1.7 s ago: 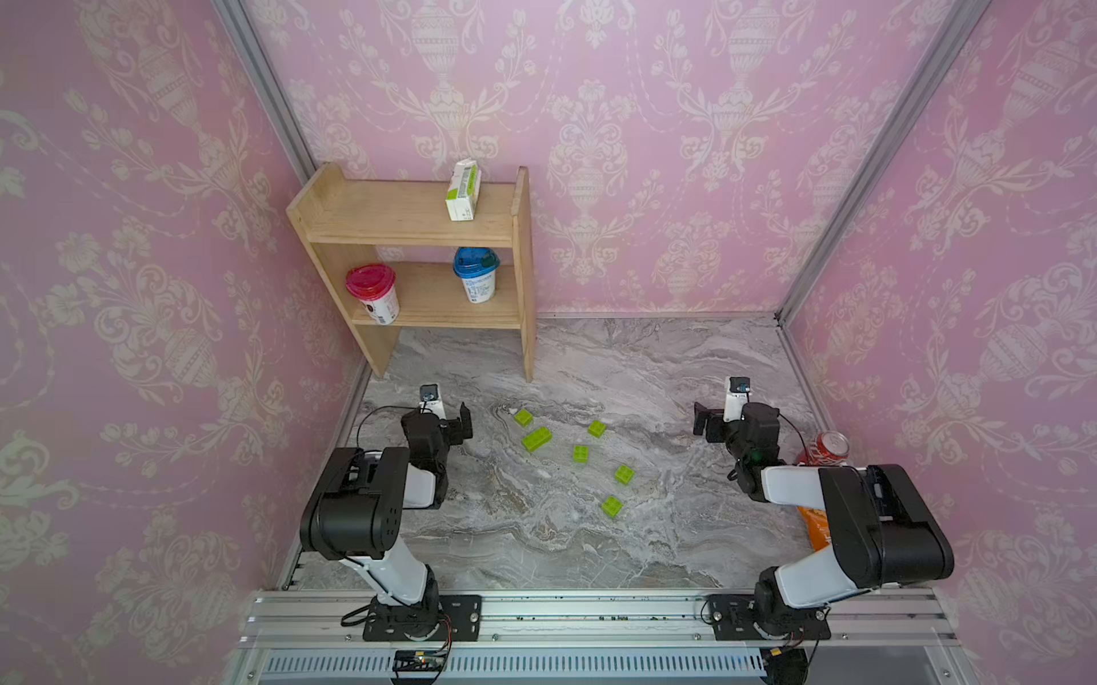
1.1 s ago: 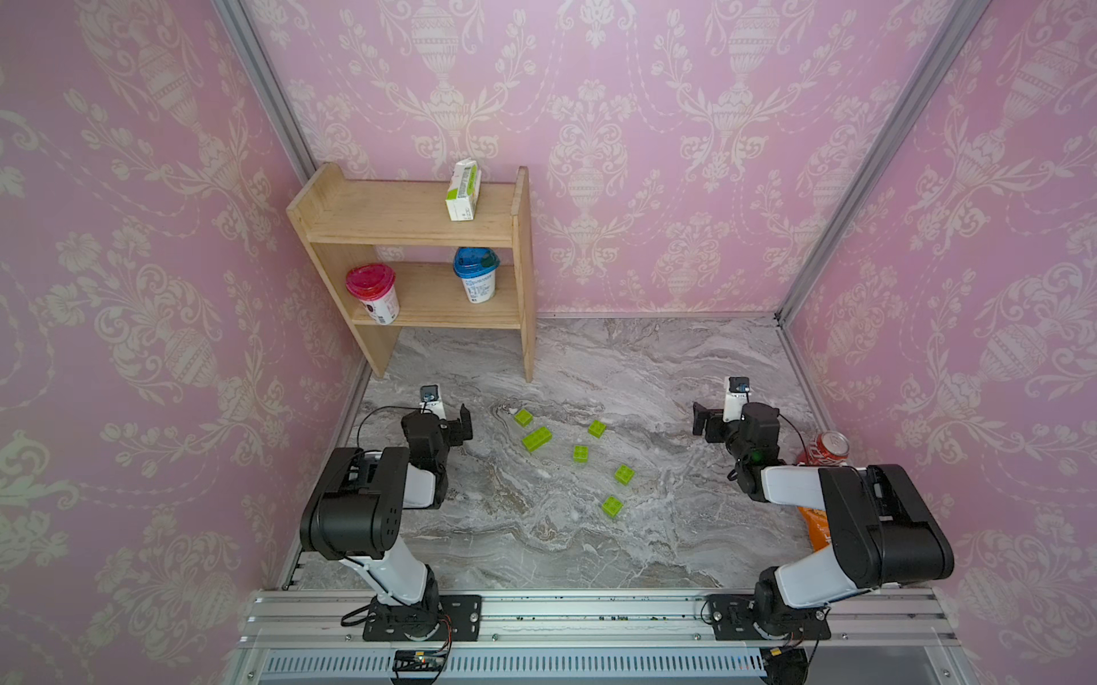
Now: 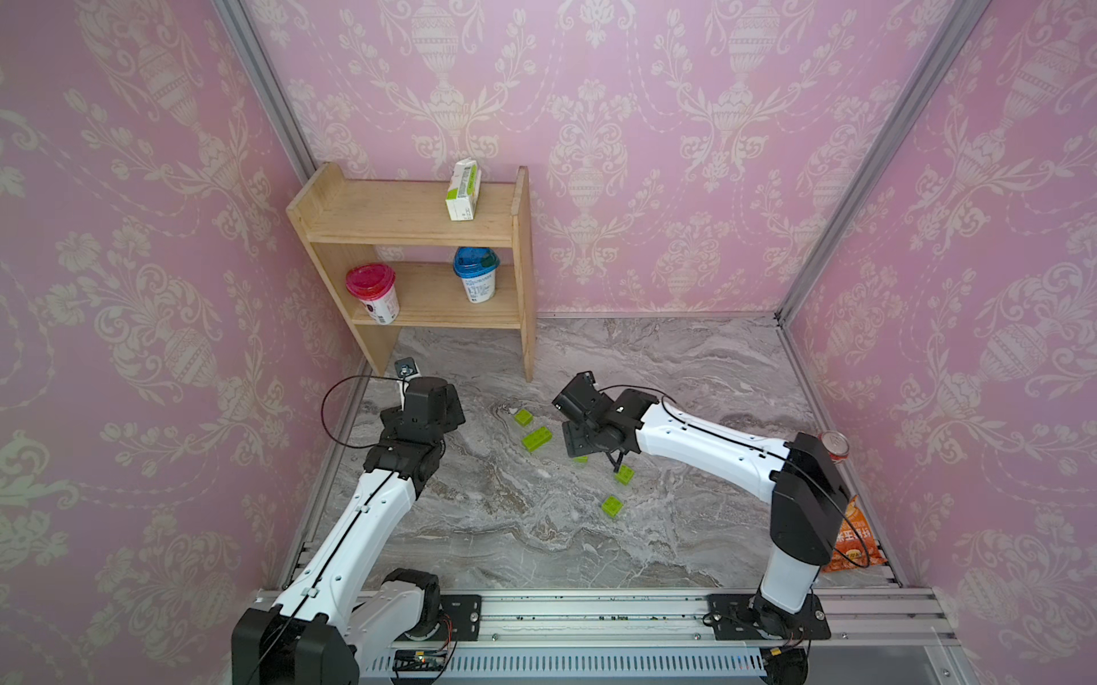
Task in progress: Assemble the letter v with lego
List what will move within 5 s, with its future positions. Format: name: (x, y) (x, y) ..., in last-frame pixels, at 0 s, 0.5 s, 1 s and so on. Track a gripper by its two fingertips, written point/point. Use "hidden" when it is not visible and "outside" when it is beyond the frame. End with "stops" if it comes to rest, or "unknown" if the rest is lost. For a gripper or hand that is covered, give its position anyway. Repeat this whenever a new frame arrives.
long green lego brick: (537, 438) hidden hidden hidden hidden hidden hidden hidden (578, 454) stops
robot's left gripper: (401, 410)/(445, 397) (397, 420)/(442, 406) (400, 422)/(444, 408) (401, 422)/(445, 408) (404, 422)/(447, 409) (427, 400)/(469, 392) stops
robot's right gripper: (574, 436)/(609, 429) (522, 450)/(559, 428) (518, 455)/(548, 428) (522, 450)/(551, 424) (526, 446)/(547, 431) (561, 428)/(590, 426) (567, 444)/(595, 447) (569, 448)/(596, 452) (568, 448)/(595, 451) stops

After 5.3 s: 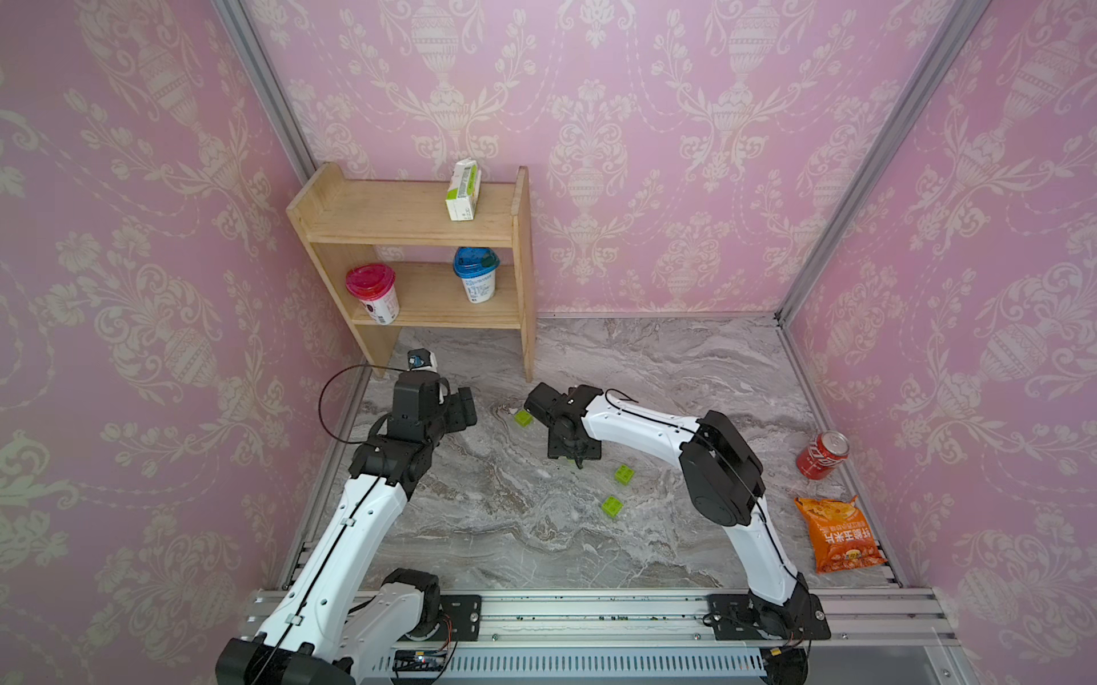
small green lego brick: hidden hidden hidden (596, 428) (596, 428) (620, 442) (645, 457) (660, 466) stops
robot's left gripper: (425, 401)/(468, 394) (425, 402)/(468, 395) (427, 403)/(470, 396) (434, 405)/(474, 396) (436, 407)/(476, 398) (448, 409)/(488, 400) (476, 420)/(514, 414) stops
robot's right gripper: (563, 451)/(590, 451) (571, 456)/(599, 454) (577, 449)/(614, 444) (589, 428)/(610, 415) (593, 431)/(605, 423) (642, 437)/(655, 435) (647, 464)/(671, 465) (633, 467)/(653, 458) (613, 478)/(631, 464) (615, 479)/(629, 468) (623, 469)/(634, 463)

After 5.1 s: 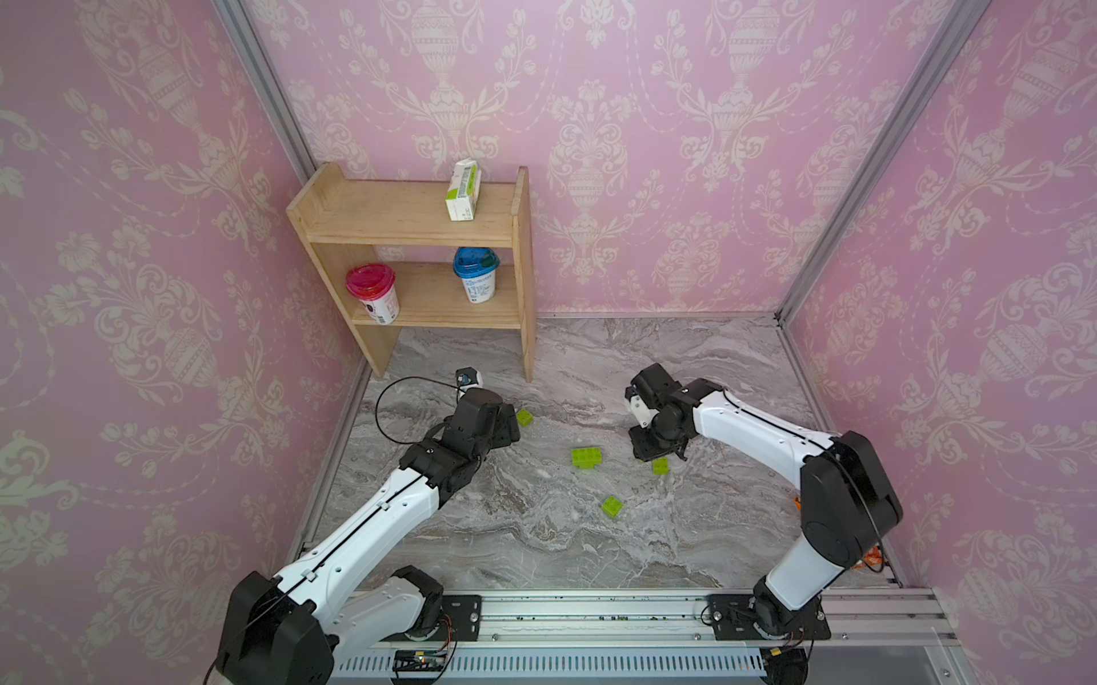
small green lego brick: (523, 416) hidden hidden hidden (522, 418) (520, 422) hidden hidden hidden (548, 509) (548, 509)
robot's left gripper: (472, 419)/(511, 412) (494, 421)/(529, 416) (497, 407)/(530, 408) (493, 397)/(524, 399) (498, 394)/(525, 398) (504, 404)/(525, 408) (519, 442)/(535, 444) (544, 495)/(563, 497) (537, 459)/(569, 460) (536, 448)/(567, 449) (536, 447)/(566, 448)
robot's right gripper: (637, 455)/(649, 450) (675, 463)/(688, 462) (664, 460)/(677, 460) (662, 460)/(675, 460) (662, 459)/(675, 459) (662, 459)/(675, 459) (662, 459)/(675, 459) (661, 459)/(675, 460) (655, 457)/(671, 461) (662, 456)/(682, 457) (660, 458)/(666, 458)

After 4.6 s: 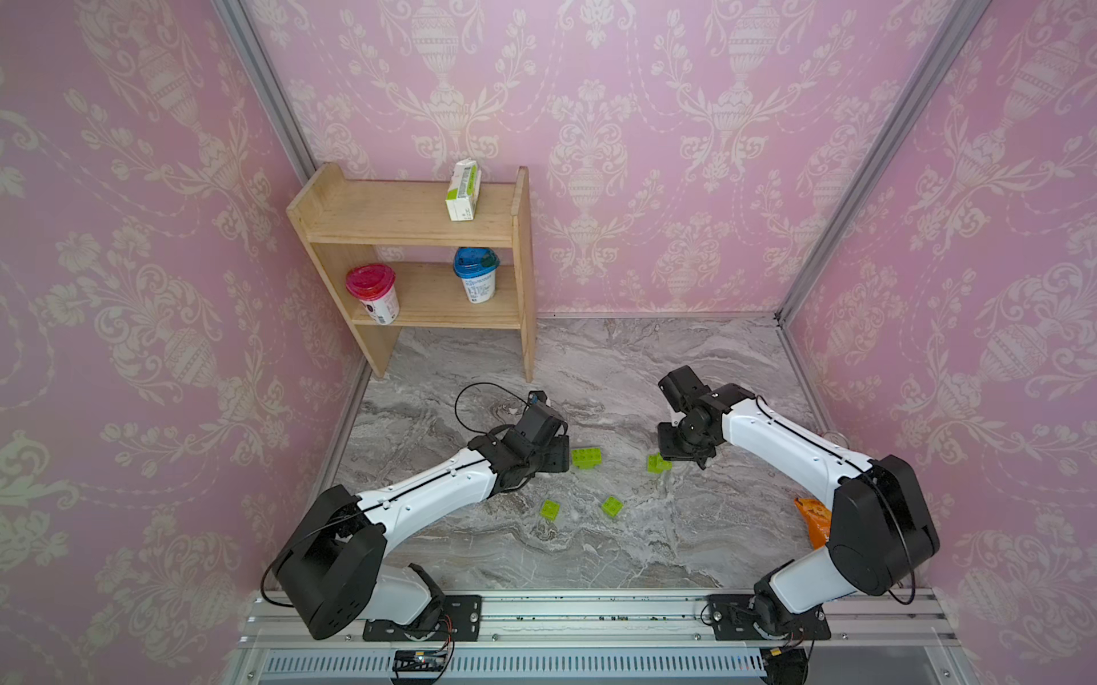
small green lego brick: (655, 464) (654, 462) (653, 460) (653, 459) (653, 459) hidden hidden (658, 471) hidden (619, 440) hidden
robot's left gripper: (536, 448)/(567, 449) (536, 447)/(566, 448) (536, 447)/(566, 449) (546, 448)/(572, 447) (548, 455)/(568, 451) (557, 453)/(576, 447) (562, 458)/(578, 451) stops
robot's right gripper: (663, 454)/(679, 454) (660, 459)/(665, 459) (653, 453)/(662, 453) (664, 432)/(665, 432) (665, 458)/(665, 458) (656, 464)/(688, 461) (647, 477)/(672, 474) (648, 471)/(665, 470) (633, 460)/(644, 455) (611, 448)/(613, 436) (608, 464)/(609, 451)

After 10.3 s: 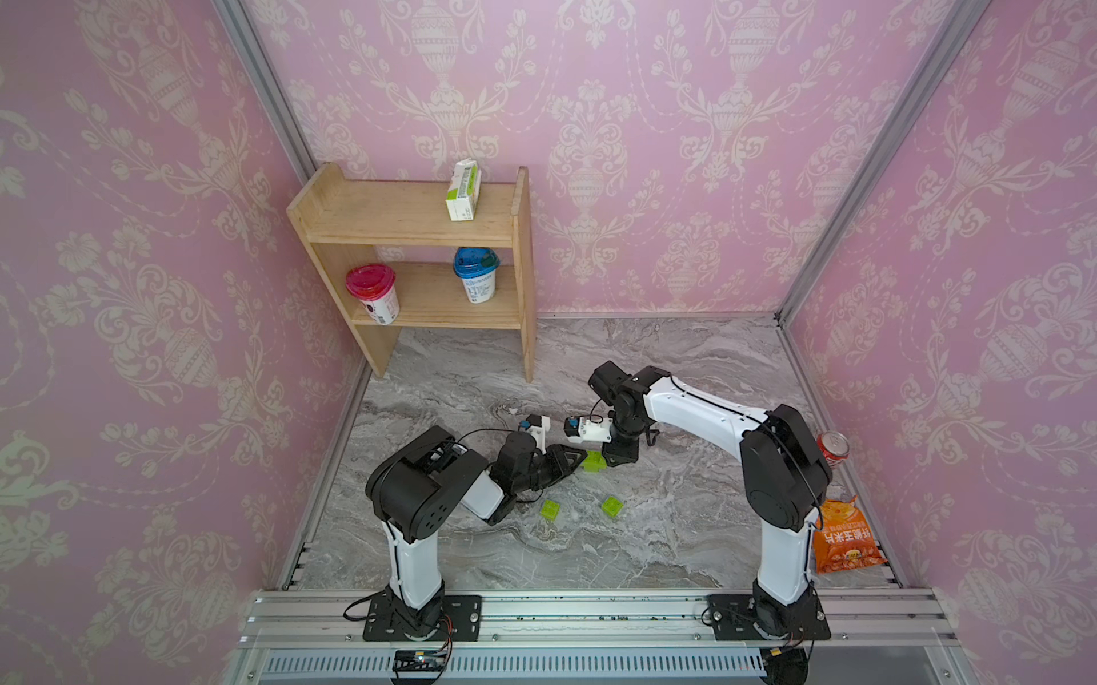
robot's right gripper: (611, 464)/(612, 452) (612, 464)/(612, 452) (611, 465)/(612, 452) (611, 465)/(612, 452) (610, 466)/(612, 453) (608, 465)/(610, 452) (603, 466)/(607, 444) (604, 424)/(636, 398) (593, 433)/(629, 426) (592, 440)/(623, 433) (591, 446)/(621, 439)

